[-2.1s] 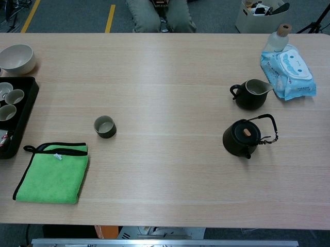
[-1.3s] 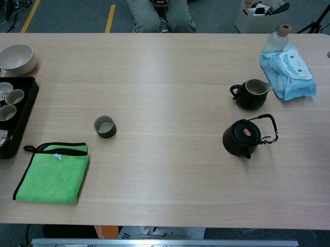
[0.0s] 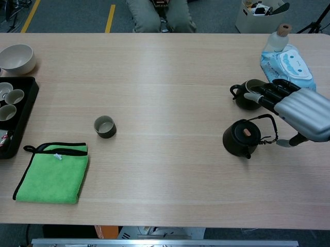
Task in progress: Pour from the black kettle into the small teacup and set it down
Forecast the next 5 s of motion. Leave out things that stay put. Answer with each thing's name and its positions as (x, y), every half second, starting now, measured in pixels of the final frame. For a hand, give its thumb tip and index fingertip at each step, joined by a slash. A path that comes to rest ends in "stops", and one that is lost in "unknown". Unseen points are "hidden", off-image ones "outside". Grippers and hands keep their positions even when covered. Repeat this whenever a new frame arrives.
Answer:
black kettle: (244, 137) (242, 135) (242, 135) (242, 135) (242, 135) (242, 135) (242, 135) (243, 137) (246, 141) stops
right robot hand: (277, 142)/(245, 95) (258, 139)/(225, 93) (260, 114)/(234, 62) (262, 112)/(252, 91) (265, 128)/(258, 107) (255, 123)/(262, 103) (254, 126)/(261, 107) (258, 134)/(266, 114) (267, 148)/(274, 127) (276, 153)/(265, 123) (286, 149)/(247, 104)

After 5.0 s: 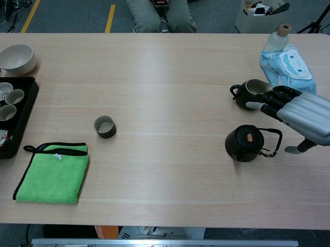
black kettle: (247, 143) (243, 141) (236, 136) (230, 128) (229, 121) stops
right robot hand: (286, 149)/(247, 104) (270, 153)/(227, 112) (253, 151)/(213, 109) (240, 141)/(204, 98) (237, 135)/(204, 91) (248, 139)/(214, 95) (244, 136)/(211, 92) (250, 139)/(217, 94) (255, 145)/(226, 105) (256, 149)/(234, 117) (253, 154)/(233, 124)

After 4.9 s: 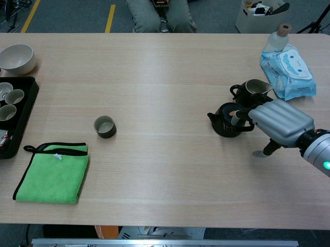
black kettle: (229, 120) (229, 120) (229, 120) (229, 124) (229, 129) (229, 132) (229, 132) (233, 132) (236, 123) (237, 116) (239, 113)
right robot hand: (253, 154)/(234, 123) (251, 155)/(232, 125) (248, 160)/(230, 127) (249, 164)/(236, 138) (248, 165)/(244, 150) (245, 161)/(248, 148) (240, 153)/(249, 139) (238, 145)/(252, 129) (241, 132)/(257, 115) (235, 120)/(263, 103) (232, 113)/(266, 97)

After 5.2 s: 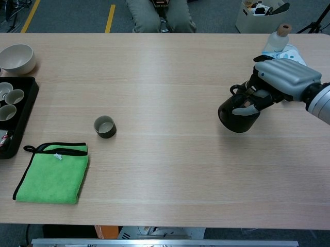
black kettle: (240, 112) (241, 110) (254, 100) (262, 92) (266, 90) (267, 89) (267, 87) (268, 86) (269, 85) stops
small dark teacup: (105, 127) (105, 127) (105, 127) (105, 127) (105, 127) (105, 127) (105, 127) (105, 127) (104, 128) (106, 128) (119, 127)
left robot hand: outside outside outside outside (34, 124)/(54, 90) (69, 138)/(90, 107) (89, 138)/(108, 112) (96, 137)/(112, 115) (98, 138)/(112, 119) (102, 138)/(115, 120) (115, 136)/(129, 119)
right robot hand: (233, 112)/(267, 95) (239, 95)/(269, 92) (246, 89)/(275, 85) (253, 80)/(283, 76) (257, 77)/(289, 73) (258, 76)/(290, 72) (257, 74)/(290, 70) (258, 73)/(292, 69) stops

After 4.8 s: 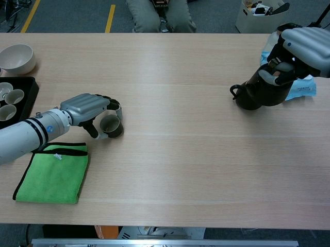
black kettle: (270, 84) (270, 83) (270, 83) (272, 83) (269, 83) (258, 83) (238, 85) (214, 91) (192, 101) (178, 106) (170, 104)
small dark teacup: (111, 126) (131, 128) (147, 131) (150, 132) stops
left robot hand: (107, 136)/(121, 119) (126, 137)/(141, 120) (142, 141)/(156, 123) (145, 143)/(158, 126) (140, 139)/(161, 111) (105, 110)/(122, 78) (57, 84)/(64, 45) (29, 85)/(36, 41) (9, 85)/(14, 36) (3, 86)/(6, 35) (0, 87)/(2, 36)
right robot hand: (259, 72)/(293, 68) (259, 71)/(293, 66) (259, 70)/(294, 67) (261, 70)/(295, 67) (258, 70)/(293, 67) (246, 72)/(280, 67) (224, 76)/(254, 70) (200, 83)/(228, 78) (175, 96)/(199, 90) (159, 105)/(179, 99) (150, 108)/(168, 102)

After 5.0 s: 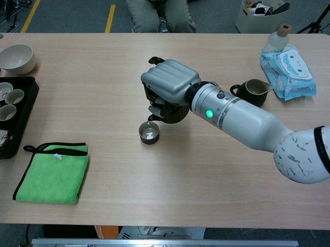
black kettle: (170, 104) (167, 102) (169, 99) (169, 104) (170, 107) (193, 108) (213, 114) (208, 121) (205, 126) stops
left robot hand: (0, 87)/(2, 36) (0, 88)/(2, 37) (2, 89)/(5, 39) (5, 88)/(5, 41) (7, 87)/(7, 41) (11, 86)/(16, 43) (18, 94)/(24, 47) (19, 96)/(25, 50) (19, 98)/(25, 53) stops
right robot hand: (150, 108)/(168, 102) (148, 108)/(164, 102) (151, 104)/(167, 100) (150, 108)/(167, 103) (152, 107)/(171, 102) (178, 103)/(201, 98) (202, 108)/(224, 104) (196, 116)/(218, 113) (194, 121)/(215, 118) stops

